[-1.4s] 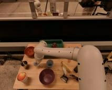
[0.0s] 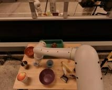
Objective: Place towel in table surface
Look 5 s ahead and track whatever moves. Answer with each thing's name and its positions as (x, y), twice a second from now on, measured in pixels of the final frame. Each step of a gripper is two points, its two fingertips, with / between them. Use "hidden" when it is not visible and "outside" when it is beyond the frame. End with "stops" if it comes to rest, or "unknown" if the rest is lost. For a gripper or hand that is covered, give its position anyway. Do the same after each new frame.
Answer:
robot's right gripper: (37, 62)/(35, 61) (40, 66)/(34, 59) (40, 66)/(33, 57) stops

